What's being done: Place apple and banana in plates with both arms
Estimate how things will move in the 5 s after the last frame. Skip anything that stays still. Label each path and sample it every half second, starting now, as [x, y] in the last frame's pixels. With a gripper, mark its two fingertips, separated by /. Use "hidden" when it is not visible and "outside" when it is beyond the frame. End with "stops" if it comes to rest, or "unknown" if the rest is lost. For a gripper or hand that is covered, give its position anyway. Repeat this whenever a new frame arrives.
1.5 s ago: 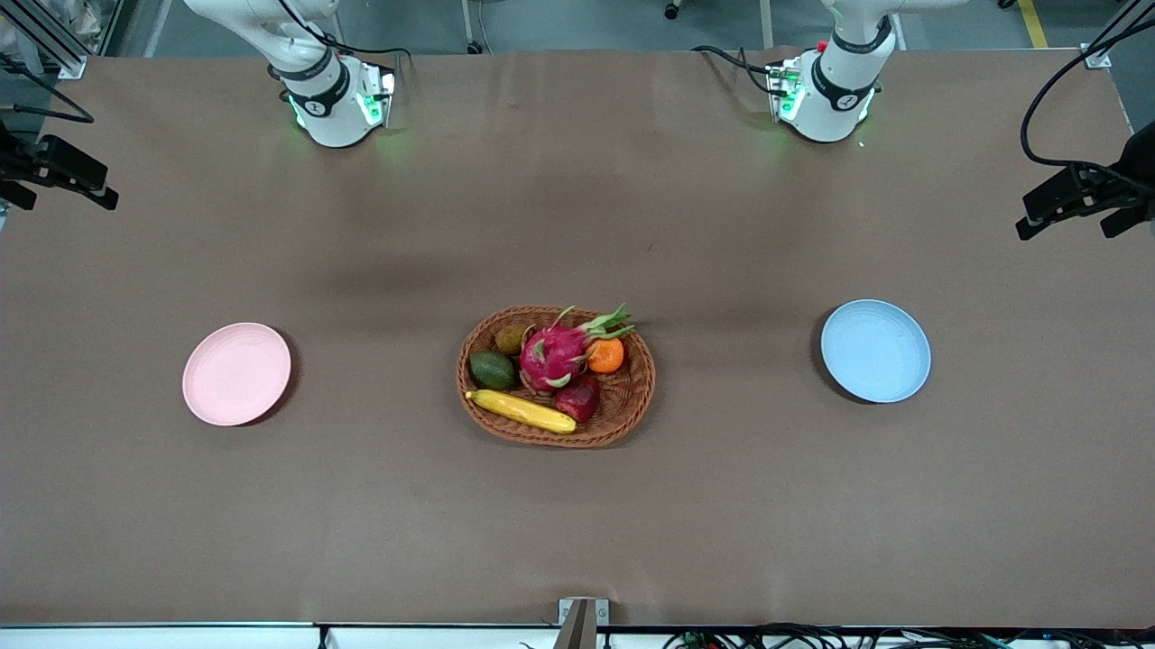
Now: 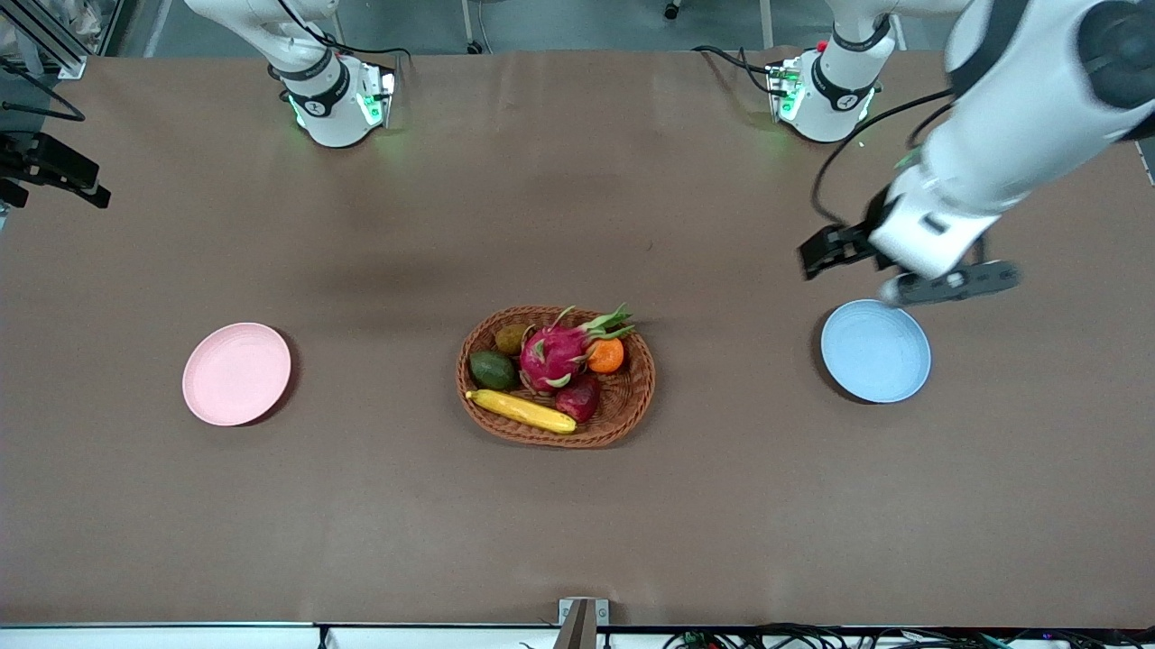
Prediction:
red apple: [577, 398] [577, 398] [577, 398] [577, 398] [577, 398] [579, 400] [581, 403] [581, 405] [584, 401] [654, 392] [824, 379]
robot's left gripper: [806, 275]/[872, 266] [667, 352]/[722, 336] [599, 392]/[647, 376] [564, 386]/[610, 374] [559, 391]/[604, 380] [560, 399]/[603, 388] [559, 405]/[602, 393] [558, 410]/[597, 399] [560, 404]/[602, 392] [626, 392]/[671, 376] [800, 386]/[846, 369]
robot's right gripper: [32, 204]/[108, 204] [55, 275]/[123, 278] [134, 318]/[189, 339] [302, 336]/[339, 377] [374, 342]/[398, 389] [423, 350]/[440, 400] [462, 370]/[474, 413] [465, 381]/[476, 414] [467, 386]/[476, 411] [468, 382]/[478, 407] [471, 376]/[481, 402]

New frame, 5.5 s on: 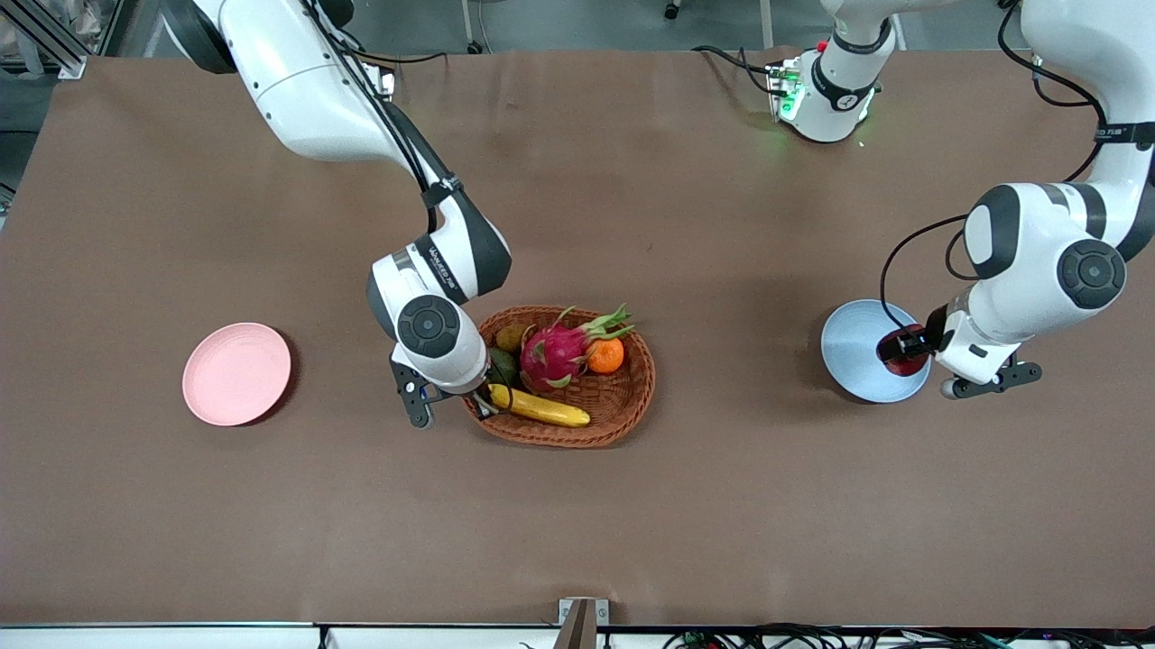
yellow banana: [534, 406] [534, 406] [534, 407] [534, 406] [521, 401] [458, 392] [344, 398] [272, 379] [235, 370] [226, 374] [217, 386]
robot's left gripper: [885, 357]/[930, 346] [875, 348]/[917, 340] [868, 352]/[908, 344] [884, 354]/[932, 345] [946, 307]/[1008, 296] [1004, 275]/[1077, 265] [991, 259]/[1066, 252] [999, 259]/[1075, 251] [1003, 258]/[1078, 250] [1012, 259]/[1087, 250] [1015, 259]/[1089, 250]
robot's right gripper: [477, 375]/[487, 401] [481, 377]/[491, 400] [486, 379]/[494, 398] [491, 383]/[496, 393] [484, 381]/[489, 391] [407, 364]/[412, 375] [280, 371]/[287, 380] [214, 355]/[220, 362] [161, 343]/[167, 349] [168, 356]/[173, 361] [167, 359]/[172, 363]

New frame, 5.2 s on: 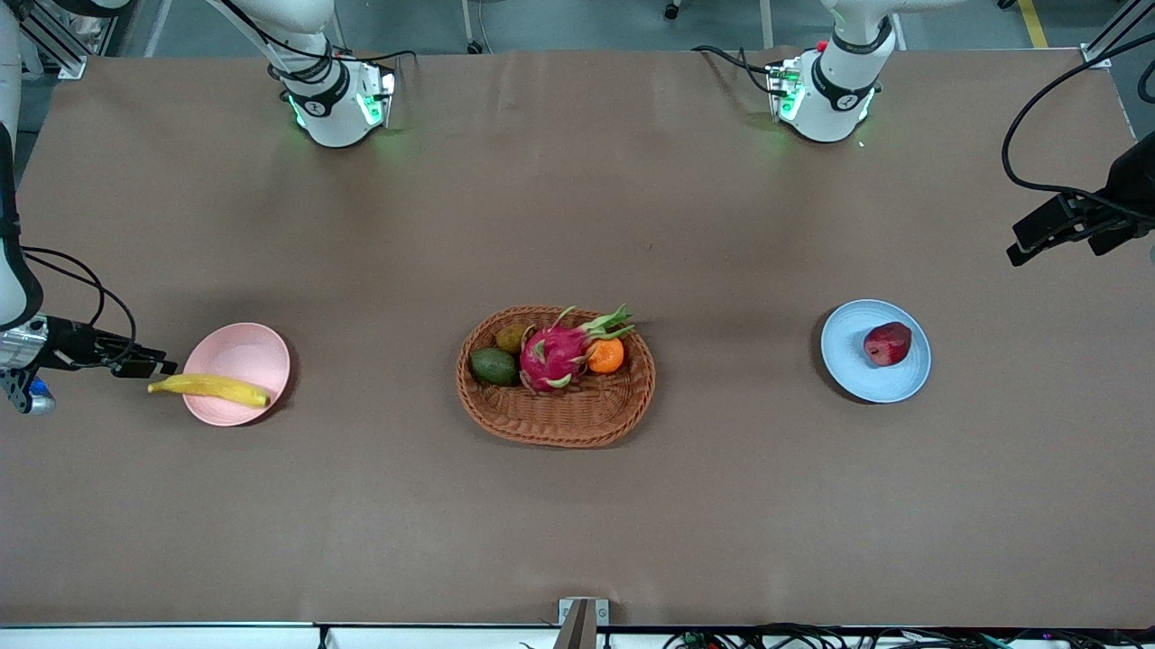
robot's right gripper: [165, 358]/[175, 367] [154, 359]/[177, 379] [133, 356]/[183, 367] [76, 311]/[140, 313] [62, 305]/[129, 307] [56, 290]/[125, 291] [56, 261]/[130, 261] [39, 225]/[114, 226] [26, 207]/[103, 208] [26, 202]/[100, 203] [24, 197]/[100, 197]

